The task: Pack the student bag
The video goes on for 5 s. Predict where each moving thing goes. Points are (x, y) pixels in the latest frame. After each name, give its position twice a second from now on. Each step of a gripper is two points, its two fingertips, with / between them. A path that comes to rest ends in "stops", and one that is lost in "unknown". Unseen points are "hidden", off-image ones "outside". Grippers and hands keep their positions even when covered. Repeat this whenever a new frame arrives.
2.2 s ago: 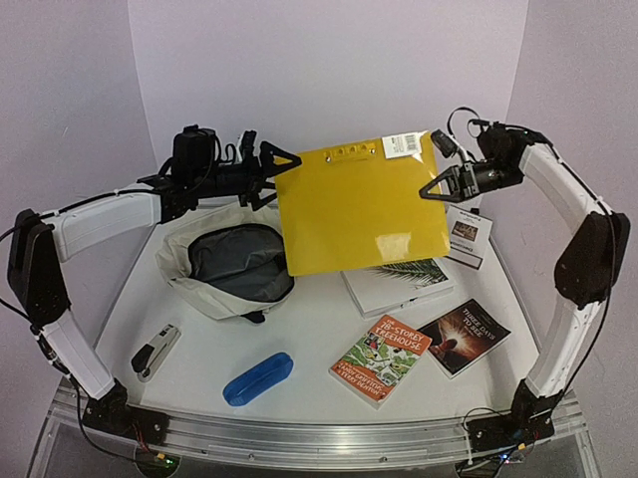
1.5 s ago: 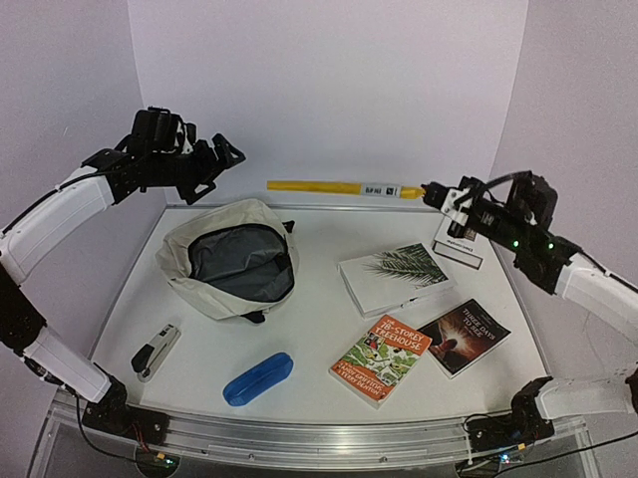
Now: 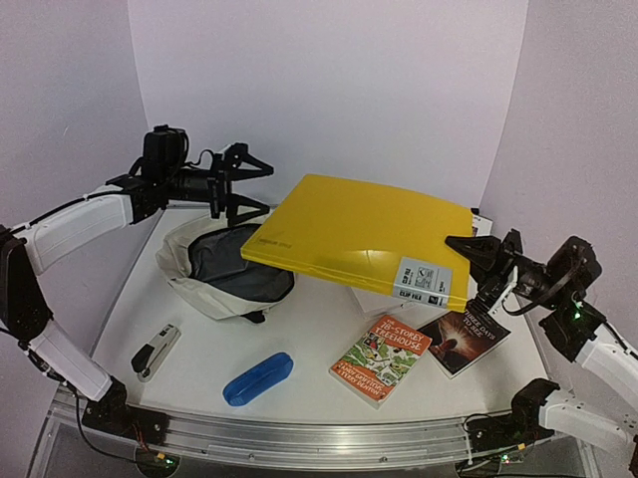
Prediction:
yellow clip file: (366, 237) (361, 243) (334, 228) (279, 194) (217, 170) (185, 173) (175, 184) (173, 187) (174, 192) (177, 201) (177, 211)
cream backpack: (230, 260) (230, 260) (230, 260) (230, 260) (230, 260) (230, 260) (230, 260) (238, 266) (248, 273) (250, 273) (253, 271)
robot's left gripper: (269, 207)/(272, 169) (288, 230)/(294, 199) (300, 218)/(300, 218) (227, 167)/(227, 167) (176, 159)/(176, 159) (151, 170)/(151, 170) (143, 178)/(143, 178) (139, 178)/(139, 178) (140, 183)/(140, 183) (141, 193)/(141, 193) (142, 201)/(142, 201)
robot's right gripper: (445, 256)/(445, 256) (440, 260)/(440, 260) (431, 266)/(435, 255) (421, 258)/(435, 209) (346, 203)/(358, 186) (300, 244)/(311, 246) (284, 250)/(294, 252) (290, 272)/(290, 272) (297, 258)/(309, 264) (288, 227)/(304, 226) (299, 245)/(299, 245)

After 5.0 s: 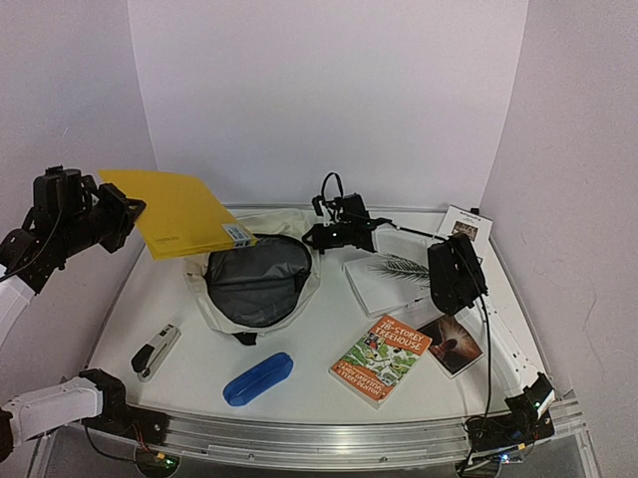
yellow clip file: (177, 212) (191, 227) (204, 242) (213, 253) (223, 261) (229, 259) (229, 257) (234, 264) (247, 262) (233, 251) (259, 254)
cream backpack: (253, 271) (297, 245) (309, 238) (309, 238) (307, 238) (307, 238) (307, 238) (305, 239) (305, 240) (302, 247) (295, 254)
robot's left gripper: (142, 203)/(142, 203) (154, 219)/(154, 219) (164, 233)/(164, 233) (173, 242)/(173, 242) (184, 253)/(184, 253) (188, 251)/(188, 251) (187, 250)/(187, 250) (186, 253)/(186, 253) (204, 255)/(204, 255) (187, 247)/(187, 247) (221, 259)/(221, 259)
robot's right gripper: (300, 244)/(300, 244) (343, 226)/(358, 235) (329, 199)/(346, 194) (288, 257)/(300, 241) (305, 251)/(305, 250) (296, 253)/(308, 236) (295, 261)/(306, 244) (300, 248)/(300, 248) (295, 218)/(295, 218) (293, 227)/(293, 227) (282, 229)/(282, 229)

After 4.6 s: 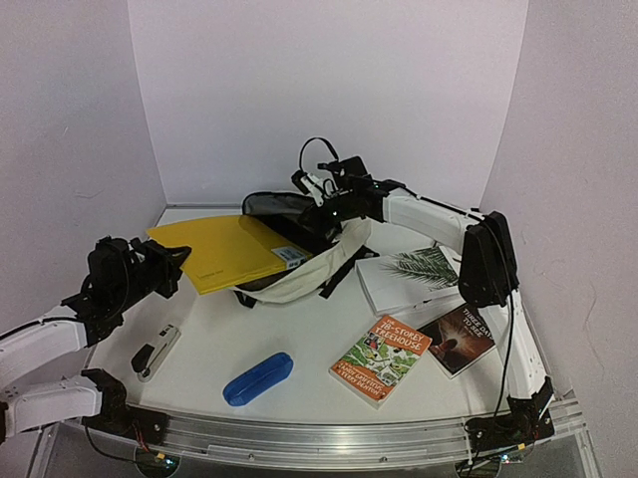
yellow clip file: (230, 249) (262, 253) (273, 246) (279, 245) (287, 242) (286, 243) (288, 247) (291, 250) (294, 253) (291, 254) (283, 255)
cream backpack: (301, 248) (294, 255) (292, 253) (290, 254) (285, 253) (289, 255) (290, 256) (291, 255) (292, 258) (289, 259) (282, 260)
robot's left gripper: (187, 248)/(187, 248) (226, 258)/(226, 258) (242, 238)/(242, 238) (257, 246)/(257, 241) (241, 255)/(259, 221) (198, 268)/(221, 242) (214, 281)/(229, 268) (220, 245)/(220, 245) (227, 248)/(227, 248) (227, 247)/(227, 247) (220, 246)/(220, 246)
robot's right gripper: (292, 227)/(292, 227) (280, 226)/(280, 226) (272, 225)/(272, 225) (269, 225)/(269, 225) (275, 218)/(275, 218) (283, 219)/(283, 219) (283, 220)/(283, 220) (287, 243)/(294, 238) (266, 242)/(277, 232) (245, 265)/(252, 254) (262, 289)/(267, 282)

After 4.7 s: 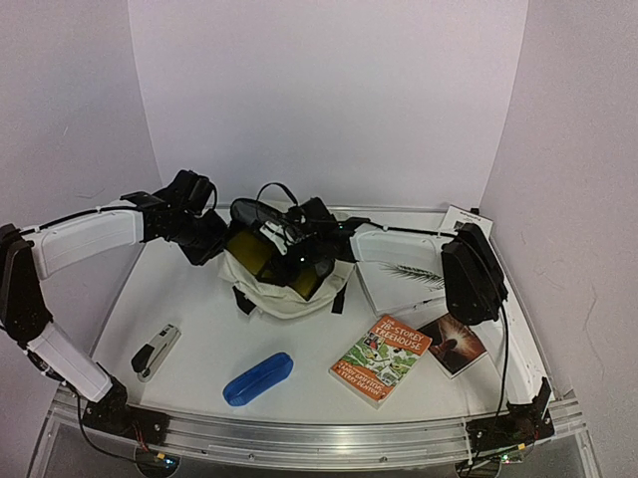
yellow clip file: (289, 255) (277, 255) (268, 256) (268, 258) (267, 258) (266, 254) (265, 252) (265, 263) stops
cream backpack: (287, 260) (277, 260) (269, 261) (269, 261) (268, 261) (266, 257) (265, 255) (267, 264) stops
robot's left gripper: (225, 245)/(225, 245) (209, 251)/(209, 251) (209, 263)/(209, 263) (214, 260)/(214, 260) (214, 259)/(214, 259) (212, 237)/(212, 237) (210, 266)/(211, 265) (199, 264)/(224, 240) (224, 252)/(254, 229) (240, 246)/(271, 224) (239, 245)/(270, 224)
robot's right gripper: (254, 286)/(262, 274) (262, 287)/(267, 278) (277, 273)/(288, 260) (292, 293)/(308, 291) (296, 308)/(296, 308) (298, 247)/(298, 247) (296, 268)/(298, 268) (312, 247)/(330, 254) (439, 228)/(456, 235) (454, 268)/(466, 271) (449, 270)/(452, 273)

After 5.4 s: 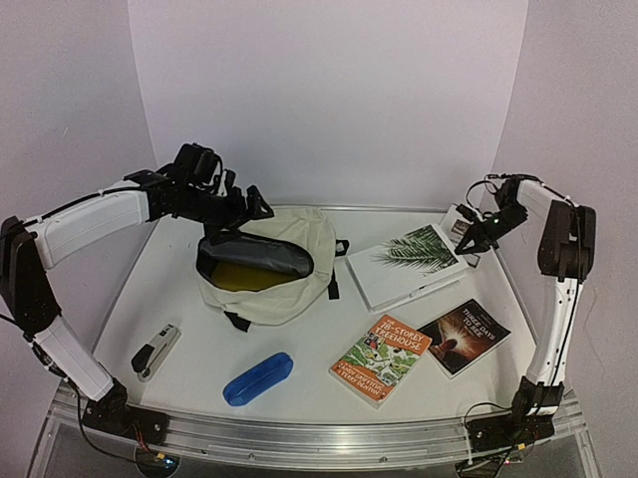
white palm-leaf book: (407, 267) (382, 252) (374, 244) (372, 248) (374, 253) (368, 220) (366, 195) (360, 176) (299, 172) (234, 169) (219, 199)
robot's left gripper: (242, 234)/(273, 214) (279, 208)/(310, 200) (324, 214)/(345, 224) (342, 223)/(357, 246) (352, 236)/(358, 246) (335, 191)/(343, 195) (327, 164)/(333, 166) (322, 167)/(330, 164) (298, 184)/(301, 181) (208, 177)/(213, 171) (190, 209)/(195, 202)
robot's right gripper: (451, 246)/(451, 246) (422, 214)/(422, 214) (400, 206)/(400, 206) (396, 218)/(396, 218) (396, 214)/(395, 208) (418, 152)/(421, 132) (408, 180)/(398, 166) (396, 158)/(392, 160) (362, 148)/(362, 152) (330, 203)/(345, 209) (311, 220)/(317, 221)

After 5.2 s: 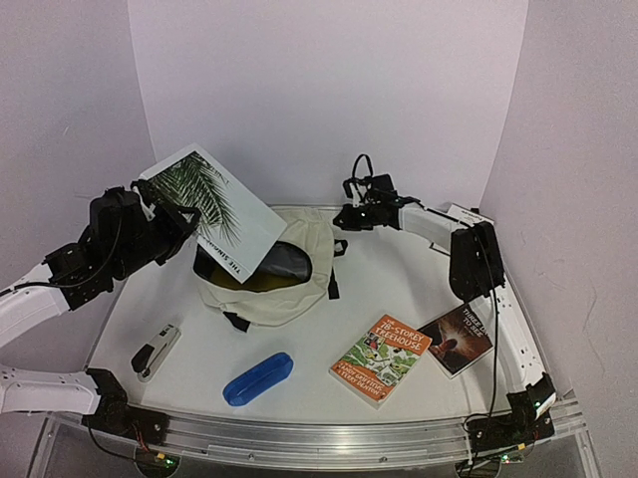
yellow clip file: (265, 263) (266, 263) (266, 263) (267, 263) (297, 256) (319, 254) (328, 256) (328, 256) (328, 255) (329, 258) (330, 264)
cream backpack: (266, 264) (267, 264) (267, 264) (268, 264) (299, 259) (321, 256) (332, 256) (331, 256) (331, 255) (330, 258) (330, 263)
white palm-leaf book: (214, 212) (213, 219) (212, 226) (212, 232) (228, 246) (250, 260) (271, 271) (267, 285) (280, 286) (298, 273) (302, 261)
robot's left gripper: (192, 219)/(197, 212) (200, 244)/(204, 236) (191, 241)/(196, 233) (190, 241)/(194, 234) (197, 246)/(201, 238) (236, 265)/(239, 257) (241, 273)/(243, 265) (237, 286)/(240, 277) (250, 288)/(253, 280) (274, 271)/(276, 263) (265, 262)/(266, 254)
robot's right gripper: (329, 226)/(329, 226) (351, 214)/(365, 220) (299, 226)/(315, 226) (312, 230)/(330, 228) (337, 230)/(337, 230) (374, 232)/(390, 238) (340, 213)/(356, 205) (296, 274)/(310, 258) (309, 254)/(309, 254) (311, 218)/(311, 218) (312, 236)/(312, 236)

